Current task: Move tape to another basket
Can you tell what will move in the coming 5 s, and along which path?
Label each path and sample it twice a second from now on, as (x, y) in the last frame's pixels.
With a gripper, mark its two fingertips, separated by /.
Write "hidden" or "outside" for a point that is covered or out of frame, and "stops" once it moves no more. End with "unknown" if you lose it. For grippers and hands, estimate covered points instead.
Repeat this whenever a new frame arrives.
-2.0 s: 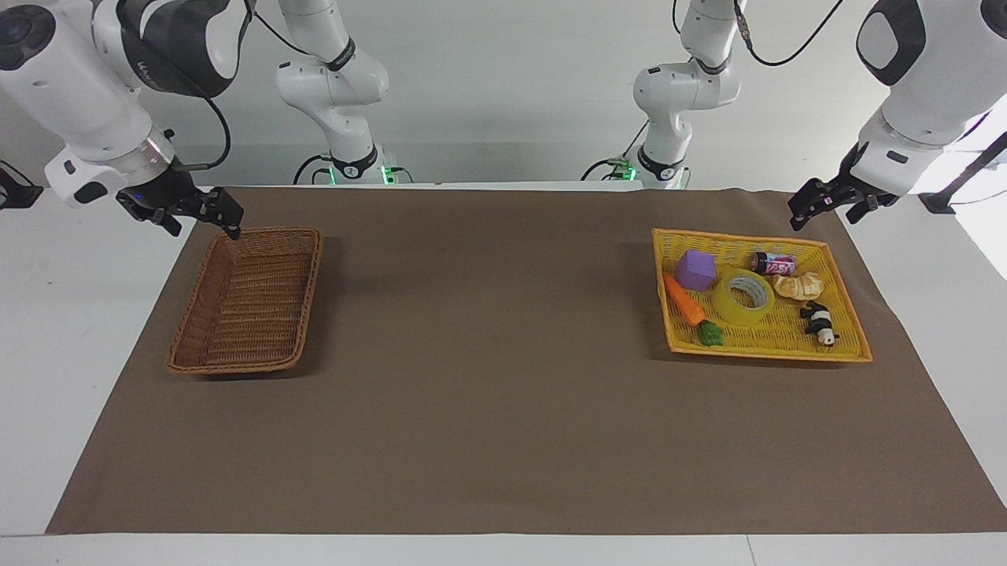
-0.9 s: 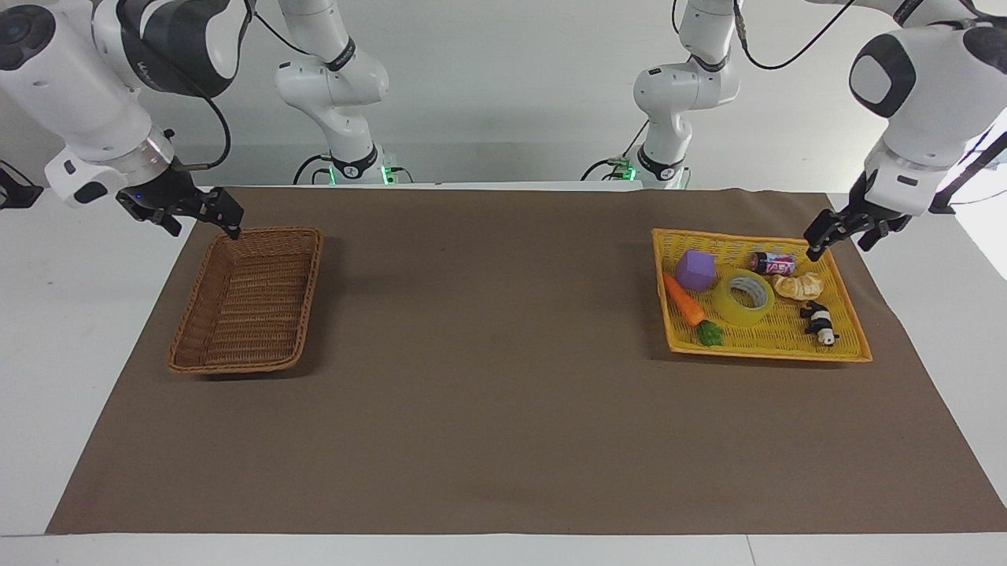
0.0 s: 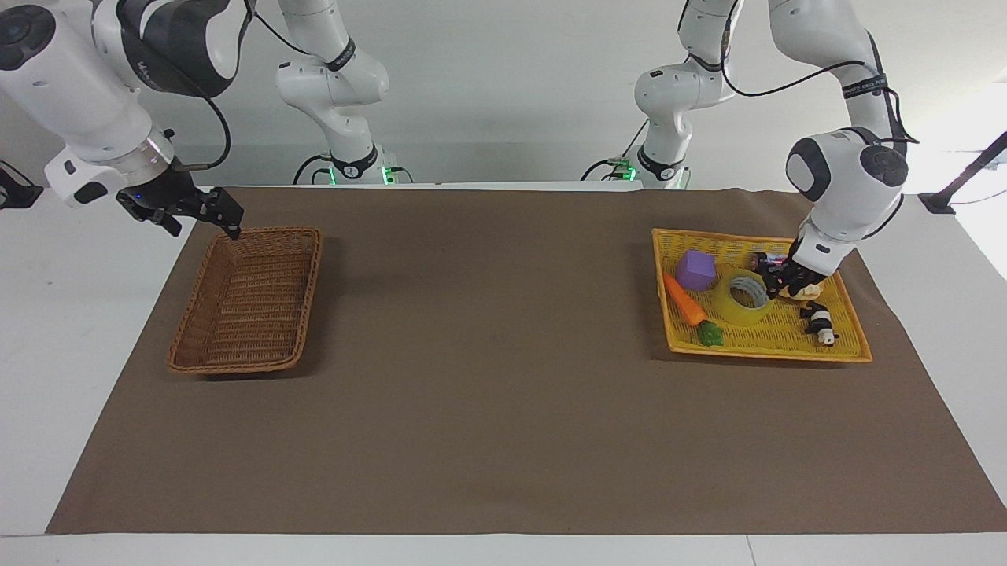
yellow tape roll: (743, 297) (743, 297) (741, 296) (740, 289) (718, 272) (613, 247) (579, 236) (560, 230) stops
robot's left gripper: (772, 297)/(792, 294) (756, 296)/(777, 293) (743, 295)/(764, 292) (750, 295)/(759, 294) (759, 280)/(770, 278) (590, 245)/(601, 245) (578, 239)/(589, 240) stops
robot's right gripper: (180, 232)/(235, 235) (180, 232)/(235, 235) (180, 232)/(235, 235) (180, 232)/(235, 235) (180, 232)/(235, 235) (166, 223)/(220, 226) (272, 233)/(311, 212) (405, 259)/(431, 229) (505, 251)/(531, 223) (527, 247)/(551, 221) (527, 247)/(551, 223)

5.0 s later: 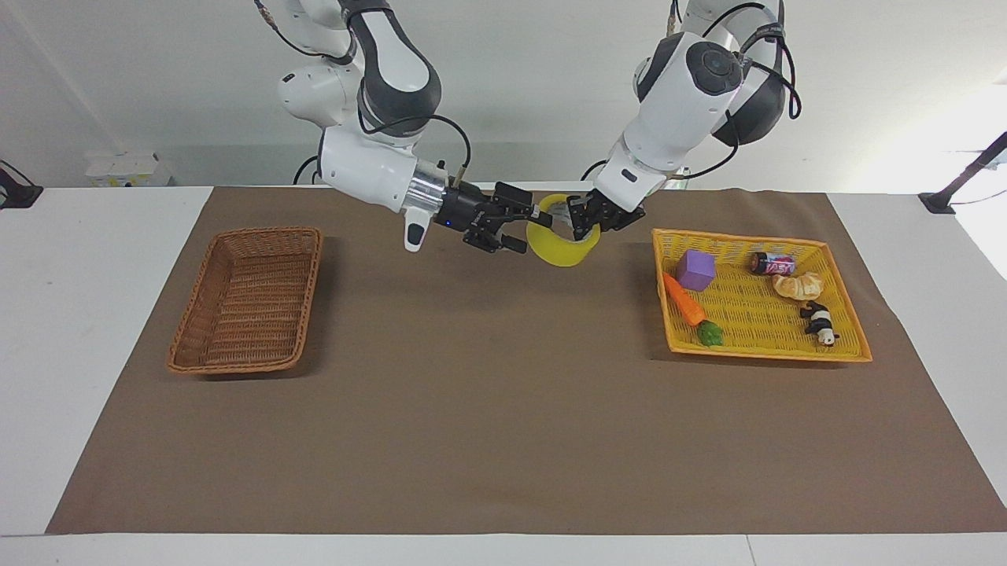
yellow tape roll: (563, 230) (566, 231) (566, 231) (540, 241) (392, 259) (271, 253) (245, 266) (254, 282) (255, 286) (253, 292) (252, 294)
robot's left gripper: (578, 239)/(588, 239) (579, 239)/(590, 240) (580, 239)/(591, 239) (607, 215)/(652, 215) (782, 240)/(825, 231) (829, 236)/(868, 222) (821, 219)/(866, 205) (801, 219)/(849, 207) stops
robot's right gripper: (527, 247)/(551, 223) (538, 243)/(552, 228) (539, 243)/(553, 228) (529, 246)/(543, 232) (366, 271)/(374, 259) (222, 259)/(228, 246) (219, 281)/(226, 268) (232, 291)/(240, 279) (235, 294)/(245, 280) (199, 296)/(225, 273) (164, 278)/(211, 257)

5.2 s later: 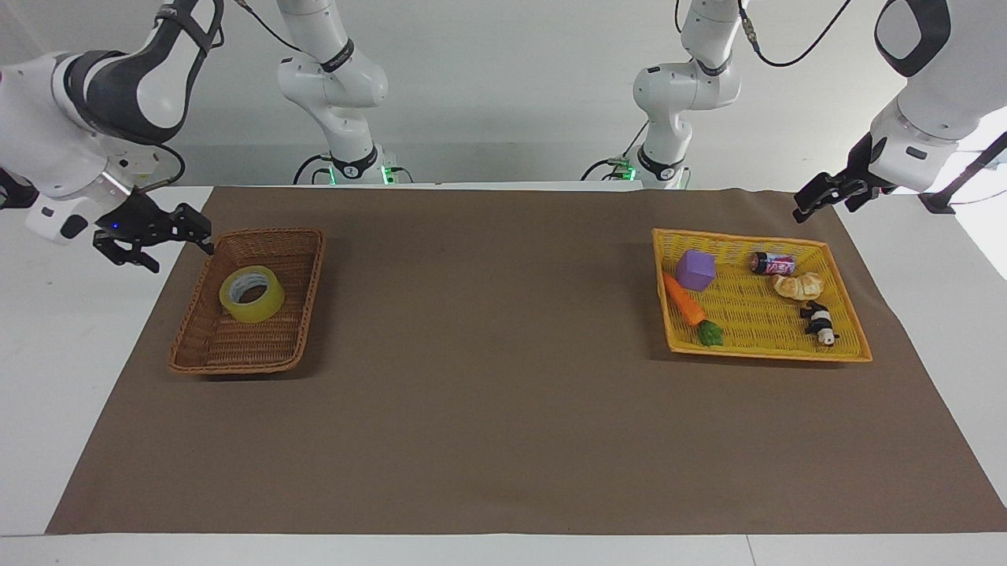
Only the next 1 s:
robot's right gripper: (160, 265)/(211, 250) (166, 218)/(226, 214) (163, 213)/(222, 210)

